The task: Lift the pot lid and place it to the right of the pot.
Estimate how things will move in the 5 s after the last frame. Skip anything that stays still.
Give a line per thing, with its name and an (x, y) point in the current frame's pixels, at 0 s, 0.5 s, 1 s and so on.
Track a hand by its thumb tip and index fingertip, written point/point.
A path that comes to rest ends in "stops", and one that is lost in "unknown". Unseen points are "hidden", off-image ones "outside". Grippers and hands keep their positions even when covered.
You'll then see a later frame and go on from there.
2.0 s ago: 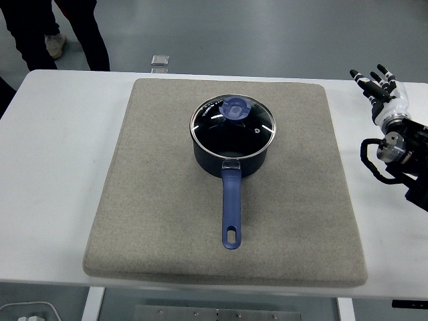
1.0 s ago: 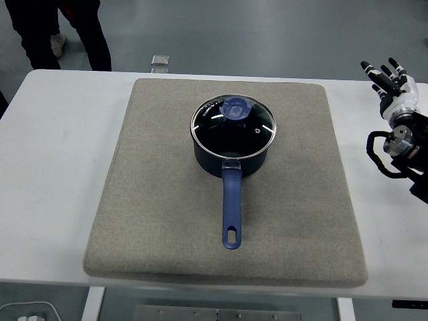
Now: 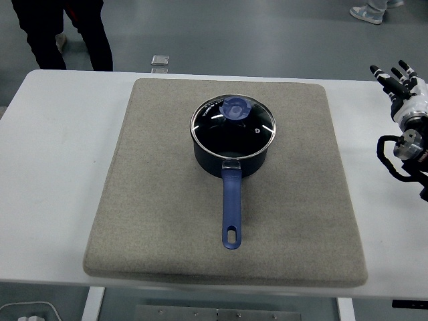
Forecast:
white and black robot hand: (371, 67)/(400, 62) (379, 52)/(410, 39) (383, 24)/(413, 0) (376, 6)/(397, 0) (350, 29)/(352, 1) (318, 61)/(295, 19) (295, 74)/(259, 27) (276, 90)/(234, 47) (273, 106)/(233, 64) (256, 120)/(213, 81) (255, 122)/(210, 89)

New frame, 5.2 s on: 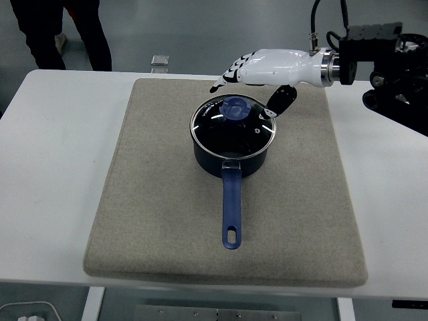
glass lid with blue knob: (233, 126) (233, 126) (233, 126) (233, 126) (233, 126) (232, 126) (232, 126) (234, 127) (238, 128) (242, 120) (250, 98)
white and black robot hand: (256, 122)/(210, 92) (255, 128)/(208, 100) (246, 127)/(199, 100) (241, 129)/(197, 104) (244, 126)/(200, 99) (247, 128)/(206, 105) (247, 129)/(211, 108) (246, 128)/(215, 110) (246, 126)/(218, 111) (250, 118)/(222, 104) (257, 96)/(230, 83)

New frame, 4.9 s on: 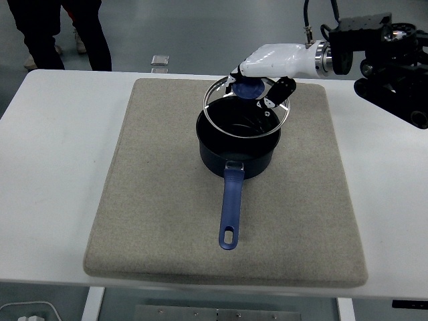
glass lid with blue knob: (246, 106) (263, 67) (303, 68) (335, 93) (339, 121) (331, 134) (326, 138) (322, 141) (318, 145) (312, 145) (304, 147)
dark saucepan with blue handle: (237, 149) (237, 149) (237, 149) (237, 149) (237, 149) (237, 149) (237, 149) (237, 149) (236, 149) (232, 149) (223, 150)
beige square mat: (227, 181) (227, 181) (227, 181) (227, 181) (227, 181) (227, 181) (227, 181) (227, 181) (227, 181) (223, 181) (215, 181)
white and black robot hand: (254, 104)/(226, 92) (267, 65)/(245, 51) (306, 65)/(285, 52) (337, 91)/(317, 79) (341, 117)/(321, 107) (333, 129)/(314, 119) (329, 134)/(310, 123) (324, 138)/(306, 126) (321, 142)/(304, 131) (314, 143)/(299, 132) (312, 157)/(283, 120)

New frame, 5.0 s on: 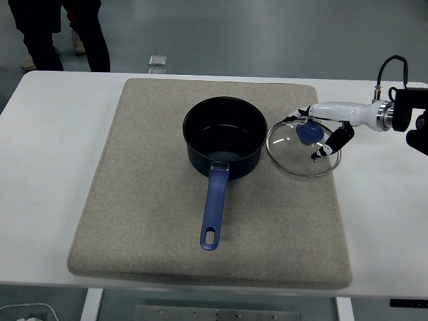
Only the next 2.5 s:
white and black robot hand: (312, 158)/(283, 121) (321, 136)/(293, 100) (322, 101)/(295, 59) (338, 1)/(331, 0) outside (355, 7)/(383, 0)

